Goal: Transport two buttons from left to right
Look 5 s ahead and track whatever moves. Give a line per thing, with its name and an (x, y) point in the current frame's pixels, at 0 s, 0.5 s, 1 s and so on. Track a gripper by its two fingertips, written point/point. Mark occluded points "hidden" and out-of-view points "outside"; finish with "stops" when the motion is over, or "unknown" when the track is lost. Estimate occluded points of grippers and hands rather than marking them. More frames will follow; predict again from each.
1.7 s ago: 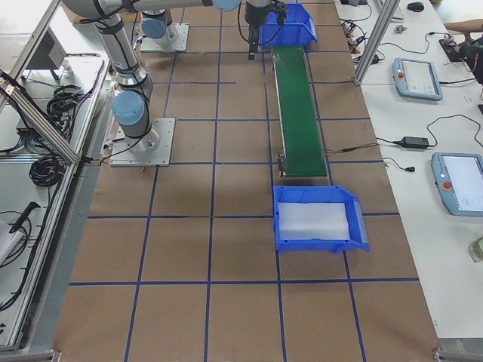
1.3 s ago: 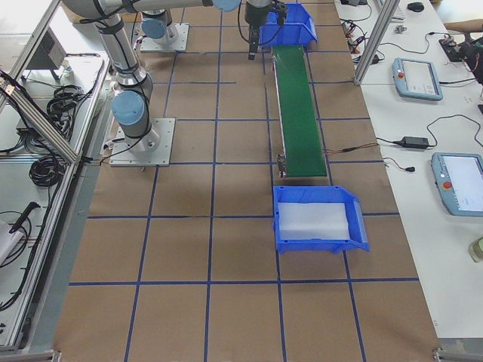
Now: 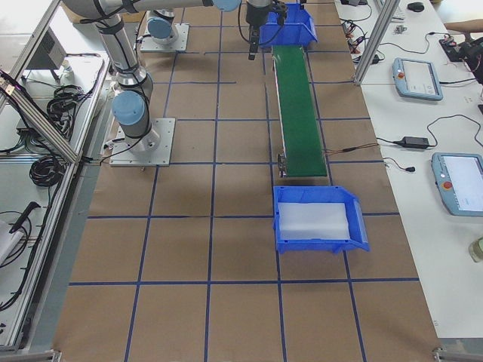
robot's left gripper: (297, 2)/(300, 10) (296, 11)/(299, 20) (295, 19)/(297, 26) (293, 25)/(295, 32) (293, 26)/(295, 33) (292, 29)/(294, 34) (292, 30)/(294, 35) (296, 23)/(297, 26) (295, 2)/(296, 5) outside (299, 14)/(300, 18)

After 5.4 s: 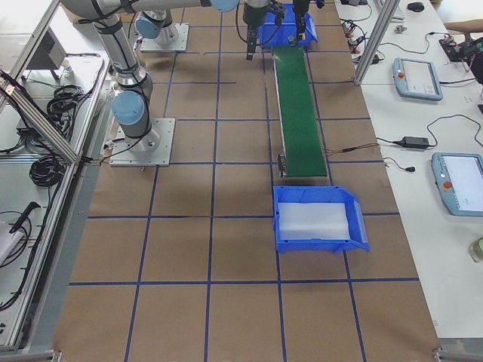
yellow-capped push button: (296, 38) (296, 47) (297, 55) (297, 57) (298, 59) (298, 61) (298, 62) (298, 64) (299, 66) (299, 68) (300, 70)
robot's left gripper: (298, 35)/(299, 39) (297, 46)/(298, 49) (297, 42)/(299, 49) (300, 19)/(303, 28) outside/(296, 8) outside/(285, 6) outside/(277, 6) (283, 6)/(273, 13) (280, 14)/(273, 20) (278, 23)/(271, 29) (276, 25)/(269, 31)
robot's right gripper: (249, 45)/(249, 60) (249, 45)/(249, 60) (249, 45)/(249, 60) (249, 45)/(249, 60) (249, 45)/(249, 60) (249, 45)/(249, 60) (249, 45)/(249, 60) (249, 45)/(249, 60) (249, 45)/(249, 60) (250, 45)/(251, 60) (262, 51)/(264, 65)

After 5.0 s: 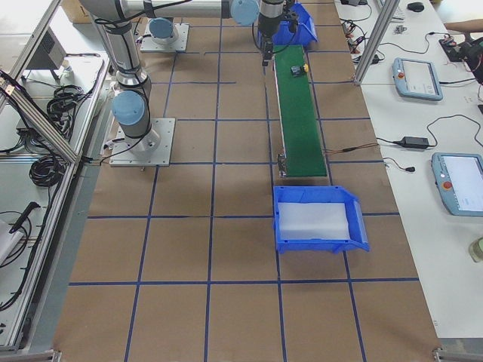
yellow-capped push button: (300, 70) (300, 72) (300, 74) (300, 76) (301, 78) (301, 80) (301, 81) (305, 86) (305, 95) (299, 120) (295, 144)
robot's left gripper: (276, 25)/(269, 31) (276, 26)/(269, 31) (275, 27)/(269, 32) (275, 29)/(270, 33) (277, 27)/(273, 30) (280, 12)/(277, 16) outside/(281, 1) (287, 0)/(287, 4) (289, 19)/(289, 23) (291, 42)/(292, 46) (294, 44)/(295, 48)
robot's right gripper: (263, 51)/(265, 65) (278, 61)/(281, 75) (288, 68)/(290, 82) (294, 70)/(297, 83) (295, 71)/(298, 84) (296, 73)/(299, 85) (297, 79)/(298, 85) (300, 80)/(302, 86) (303, 91)/(306, 97) (293, 117)/(297, 124) (286, 143)/(289, 151)

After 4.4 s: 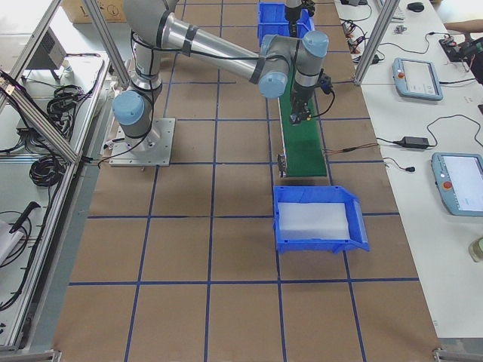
yellow-capped push button: (300, 118) (295, 141) (291, 165) (293, 180) (295, 194) (297, 207) (297, 212) (299, 214) (300, 216) stops
red-capped push button: hidden hidden (294, 45) (296, 49) (298, 53) (300, 56) (300, 58) (301, 60) (301, 62) (301, 64) (302, 66)
robot's left gripper: (291, 41)/(292, 45) (293, 44)/(294, 48) (297, 45)/(298, 49) (294, 41)/(296, 49) (295, 34)/(296, 45) (298, 20)/(295, 32) (294, 9)/(289, 21) outside/(275, 7) outside stops
robot's right gripper: (295, 114)/(298, 121) (286, 140)/(289, 148) (284, 162)/(287, 171) (292, 173)/(295, 183) (297, 188)/(300, 199) (293, 203)/(295, 214) (293, 207)/(294, 217) (295, 210)/(297, 220) (297, 212)/(299, 222) stops

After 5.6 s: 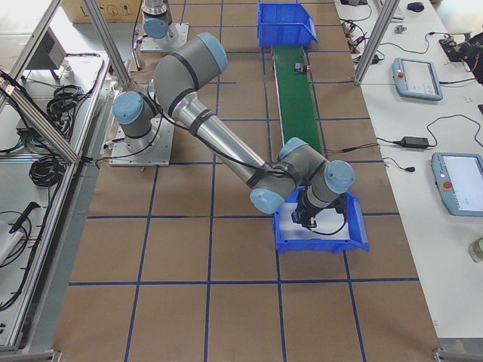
red-capped push button: (303, 68) (303, 70) (303, 73) (304, 75) (304, 77) (304, 78) hidden hidden hidden (306, 87) (306, 89)
robot's right gripper: (298, 212)/(300, 223) (298, 214)/(299, 224) (297, 214)/(299, 224) (297, 213)/(299, 226) (301, 208)/(303, 221) (310, 189)/(315, 203) (312, 149)/(320, 167) (310, 112)/(316, 128) (304, 92)/(309, 108) (306, 83)/(309, 99) (307, 83)/(308, 98)

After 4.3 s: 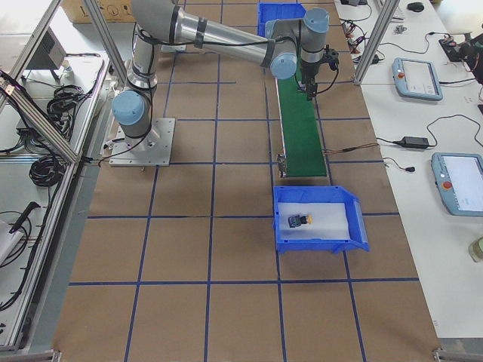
red-capped push button: (306, 87) (306, 89) (306, 90) (306, 92) (307, 94) (308, 96) (308, 106) (309, 122) (305, 148) (300, 176) (313, 193)
robot's right gripper: (304, 85)/(309, 100) (307, 83)/(309, 98) (306, 85)/(307, 99) (306, 85)/(306, 99) (306, 88)/(307, 102) (309, 95)/(310, 102) (312, 101)/(314, 108) (311, 120)/(313, 128) (301, 152)/(305, 160) (298, 177)/(302, 187) (315, 190)/(318, 201)

